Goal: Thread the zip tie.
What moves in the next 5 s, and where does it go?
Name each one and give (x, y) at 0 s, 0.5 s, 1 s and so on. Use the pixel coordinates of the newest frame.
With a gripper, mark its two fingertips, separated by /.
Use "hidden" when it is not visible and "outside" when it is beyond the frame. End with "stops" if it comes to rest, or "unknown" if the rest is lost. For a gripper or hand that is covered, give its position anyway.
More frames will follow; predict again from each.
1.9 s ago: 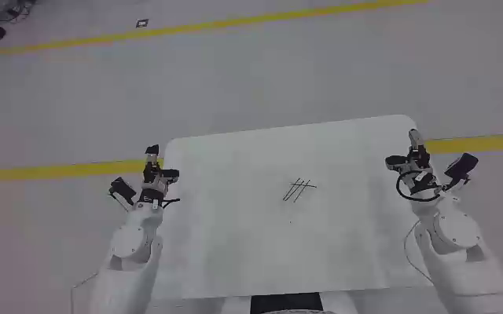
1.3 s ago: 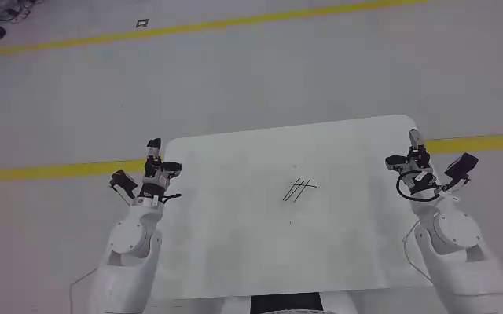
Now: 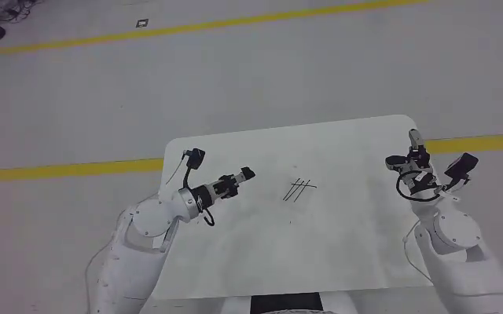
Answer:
left gripper: (251, 172)/(234, 191) (275, 188)/(257, 195) (288, 197)/(270, 200) (300, 199)/(283, 199) (312, 198)/(297, 195) (314, 198)/(299, 194) (318, 198)/(302, 194) (318, 202)/(303, 196) (308, 198)/(296, 194) (303, 196)/(291, 194) (303, 197)/(291, 194)

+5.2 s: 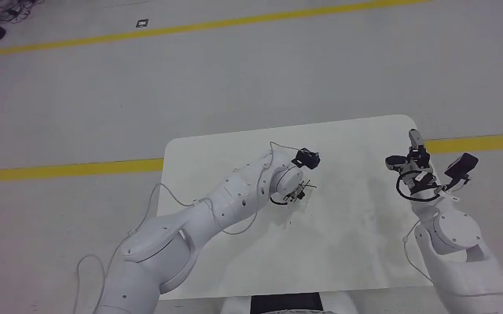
black zip tie: (302, 191) (302, 191) (302, 191) (303, 191) (303, 190) (304, 188) (304, 185) (300, 184) (294, 185) (278, 179) (243, 174)
left gripper: (303, 197)/(291, 195) (302, 198)/(292, 196) (302, 197)/(294, 196) (303, 197)/(296, 196) (302, 195)/(296, 194) (304, 192)/(300, 191) (306, 188)/(303, 188) (303, 185)/(300, 186) (297, 181)/(294, 186) (280, 175)/(278, 181) (246, 172)/(245, 177)

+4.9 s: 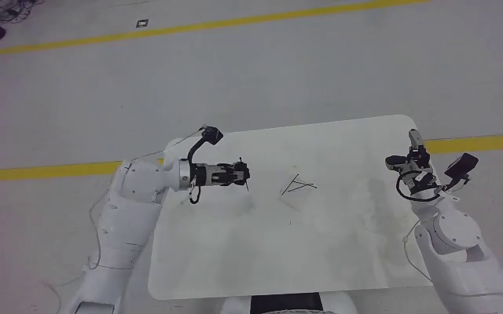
black zip tie: (244, 174) (239, 173) (236, 172) (227, 166) (227, 165) (226, 164) (226, 164) (226, 164) (224, 166) (221, 170) (219, 172)
left gripper: (248, 172)/(246, 177) (242, 171)/(240, 176) (240, 170)/(239, 175) (233, 164)/(231, 169) (232, 163)/(231, 168) (231, 163)/(230, 167) (231, 162)/(230, 167) (231, 162)/(230, 167) (229, 165)/(228, 170) (226, 169)/(225, 173) (224, 171)/(223, 176)
right gripper: (413, 131)/(388, 162) (413, 131)/(388, 162) (413, 131)/(388, 162) (405, 134)/(383, 164) (366, 149)/(355, 175) (327, 164)/(327, 186) (302, 169)/(309, 189) (287, 167)/(297, 187) (280, 168)/(291, 187) (278, 170)/(289, 187) (277, 172)/(288, 189)

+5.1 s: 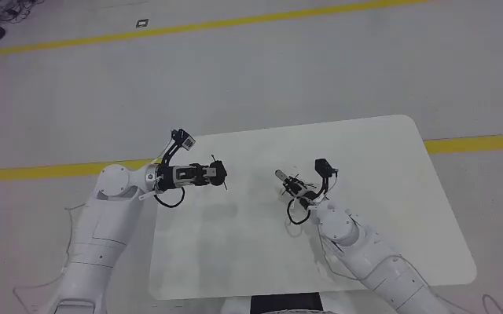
black zip tie: (290, 184) (289, 183) (289, 181) (289, 181) (289, 179) (288, 179) (288, 179) (287, 178) (285, 176) (283, 174) (279, 176)
right gripper: (277, 172)/(288, 189) (277, 171)/(287, 187) (280, 171)/(287, 186) (279, 173)/(286, 187) (278, 172)/(286, 186) (280, 172)/(287, 185) (281, 171)/(288, 184) (283, 172)/(288, 182) (286, 172)/(288, 181) (289, 173)/(288, 179) (290, 171)/(289, 177)

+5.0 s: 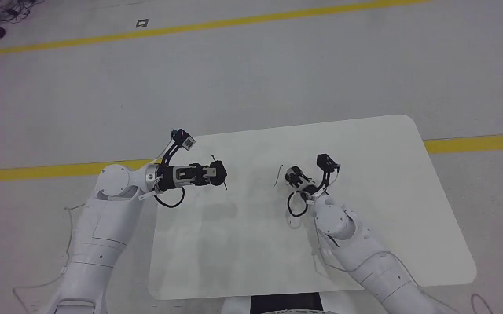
black zip tie: (299, 181) (299, 181) (299, 181) (301, 182) (303, 183) (305, 184) (307, 183) stops
black zip tie: (303, 179) hidden (303, 179) (305, 180) (306, 180) (307, 181) (310, 181) (313, 182) stops
right gripper: (290, 170)/(289, 177) (292, 168)/(299, 181) (288, 177)/(296, 188) (288, 178)/(296, 189) (288, 180)/(296, 191) (288, 181)/(296, 192) (293, 181)/(300, 192) (297, 183)/(303, 192) (300, 183)/(304, 192) (303, 182)/(305, 191) (304, 183)/(306, 190)

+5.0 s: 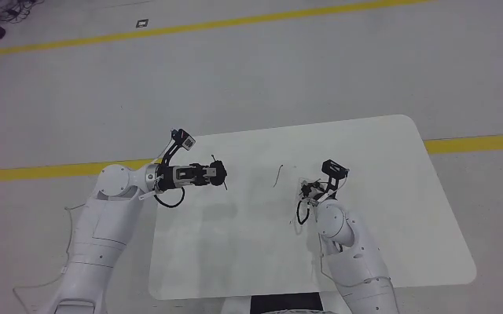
black zip tie: (309, 185) (308, 186) (307, 187) (307, 187) (307, 187) (306, 186) (306, 185) (305, 186) (305, 183) (307, 177) (309, 172)
right gripper: (304, 183)/(306, 190) (306, 185)/(306, 189) (306, 187)/(305, 190) (305, 187)/(304, 190) (304, 188)/(303, 191) (303, 188)/(302, 191) (303, 187)/(302, 190) (303, 186)/(302, 189) (305, 183)/(304, 186) (307, 176)/(306, 179) (309, 170)/(308, 174)

